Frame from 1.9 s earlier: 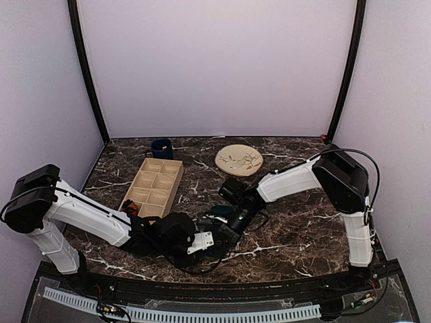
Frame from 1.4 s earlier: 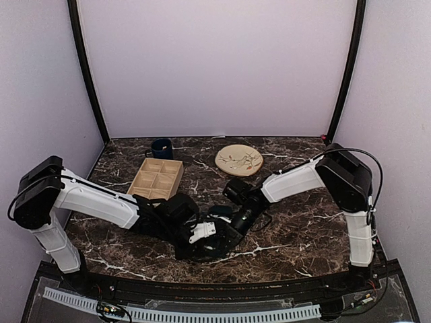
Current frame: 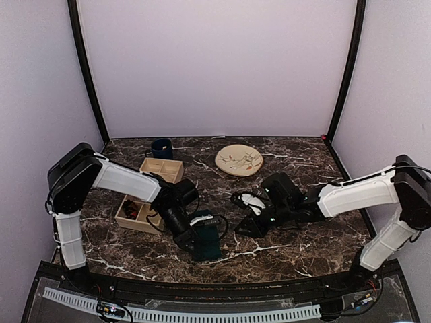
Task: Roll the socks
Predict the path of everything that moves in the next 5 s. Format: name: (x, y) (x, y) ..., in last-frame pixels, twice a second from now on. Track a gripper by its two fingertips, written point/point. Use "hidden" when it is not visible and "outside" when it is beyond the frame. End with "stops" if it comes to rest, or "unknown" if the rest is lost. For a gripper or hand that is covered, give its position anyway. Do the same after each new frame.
dark teal socks: (205, 236) (204, 236) (205, 235) (205, 234) (205, 234) (205, 234) (206, 234) (209, 233) (213, 233) (216, 232) (216, 232)
left gripper: (197, 250)/(193, 253) (195, 249)/(191, 252) (196, 248)/(192, 251) (196, 248)/(192, 250) (197, 248)/(193, 250) (197, 247)/(193, 250) (197, 242)/(193, 245) (198, 235)/(194, 238) (195, 228)/(192, 231) (192, 226)/(190, 229) (205, 233)/(202, 239)
right gripper: (234, 231)/(239, 234) (227, 246)/(232, 251) (202, 251)/(204, 258) (196, 253)/(198, 261) (196, 254)/(199, 263) (195, 252)/(198, 260) (195, 249)/(200, 257) (201, 248)/(207, 255) (211, 249)/(217, 254) (217, 250)/(222, 253) (219, 248)/(224, 252)

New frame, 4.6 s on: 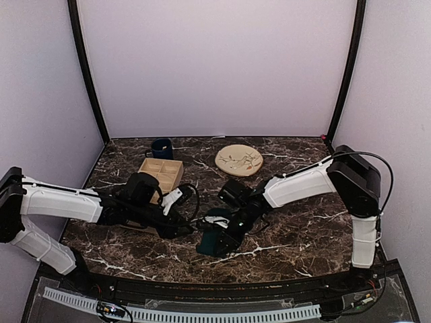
left gripper: (195, 229)/(192, 233) (208, 235)/(206, 241) (222, 240)/(220, 249) (226, 245)/(225, 253) (228, 250)/(227, 257) (231, 252)/(229, 259) (233, 252)/(231, 259) (230, 250)/(227, 258) (220, 248)/(216, 255) (213, 250)/(208, 254) (208, 251)/(204, 253)
right gripper: (218, 250)/(222, 253) (219, 248)/(224, 251) (221, 246)/(226, 249) (222, 246)/(226, 249) (222, 246)/(227, 249) (223, 246)/(228, 249) (225, 245)/(230, 248) (229, 242)/(234, 245) (232, 237)/(237, 241) (238, 236)/(242, 240) (238, 242)/(242, 247)

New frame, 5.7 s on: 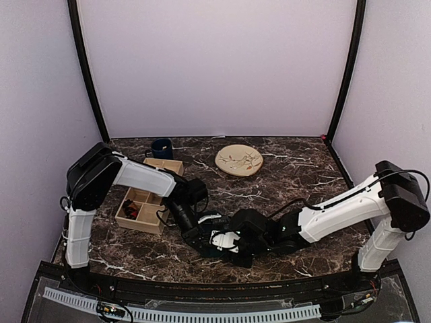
left gripper: (206, 250)/(202, 252) (206, 250)/(202, 252) (206, 250)/(202, 252) (206, 249)/(202, 252) (204, 246)/(200, 249) (201, 238)/(197, 241) (193, 223)/(190, 226) (187, 224)/(184, 228) (191, 236)/(187, 241) (198, 245)/(194, 251) (203, 248)/(197, 255)
right gripper: (214, 247)/(218, 254) (205, 245)/(208, 253) (199, 243)/(202, 252) (200, 243)/(203, 252) (204, 245)/(207, 252) (209, 246)/(215, 252) (215, 247)/(220, 252) stops

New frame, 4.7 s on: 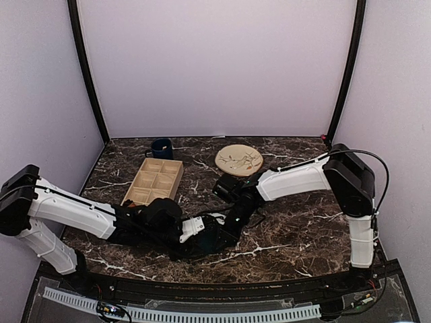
dark teal socks: (207, 236) (208, 236) (208, 236) (208, 237) (208, 237) (208, 237) (207, 238) (206, 240) (209, 245) (206, 248) (206, 249)
left gripper: (201, 247)/(196, 254) (203, 248)/(198, 255) (204, 249)/(199, 256) (205, 250)/(199, 256) (205, 250)/(200, 257) (205, 250)/(200, 257) (205, 250)/(200, 256) (206, 250)/(201, 255) (206, 256)/(202, 259) (198, 256)/(194, 260) (197, 256)/(193, 260)
right gripper: (216, 246)/(221, 249) (216, 245)/(221, 249) (217, 245)/(222, 248) (219, 244)/(223, 248) (221, 243)/(225, 247) (222, 242)/(227, 245) (225, 240)/(230, 244) (228, 239)/(233, 242) (231, 232)/(236, 235) (224, 247)/(229, 252) (211, 251)/(215, 259)

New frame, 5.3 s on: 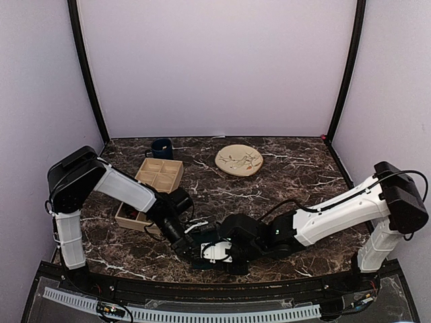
left gripper: (197, 256)/(193, 260) (197, 257)/(193, 261) (196, 258)/(192, 261) (196, 258)/(192, 261) (195, 256)/(191, 259) (194, 249)/(190, 253) (193, 239)/(189, 242) (190, 229)/(187, 232) (179, 220)/(176, 224) (188, 235)/(184, 239) (198, 250)/(193, 257)
right gripper: (199, 250)/(203, 260) (195, 252)/(199, 261) (192, 253)/(196, 262) (193, 255)/(197, 263) (198, 256)/(203, 264) (202, 256)/(207, 263) (204, 256)/(210, 262) (206, 256)/(212, 260) (208, 256)/(213, 260) (209, 255)/(214, 259) (211, 253)/(216, 257)

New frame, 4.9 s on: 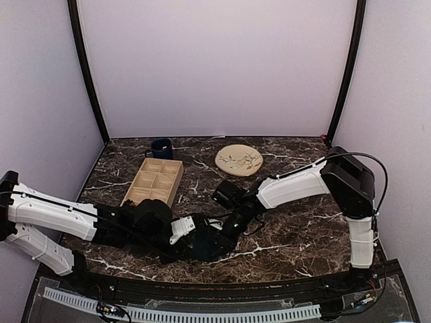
dark teal socks: (205, 244) (207, 244) (208, 244) (209, 244) (210, 244) (211, 243) (212, 243) (214, 244) (217, 246) stops
left gripper: (196, 251)/(191, 257) (206, 246)/(201, 255) (216, 241)/(211, 253) (221, 241)/(216, 253) (223, 242)/(219, 253) (223, 244)/(218, 254) (216, 248)/(210, 255) (210, 252)/(205, 258) (211, 256)/(207, 260) stops
right gripper: (211, 254)/(215, 257) (213, 252)/(218, 256) (215, 251)/(220, 255) (216, 251)/(221, 254) (217, 250)/(222, 254) (220, 248)/(225, 252) (226, 245)/(230, 249) (230, 243)/(235, 246) (233, 241)/(238, 245) (236, 240)/(241, 243) (241, 241)/(246, 246)

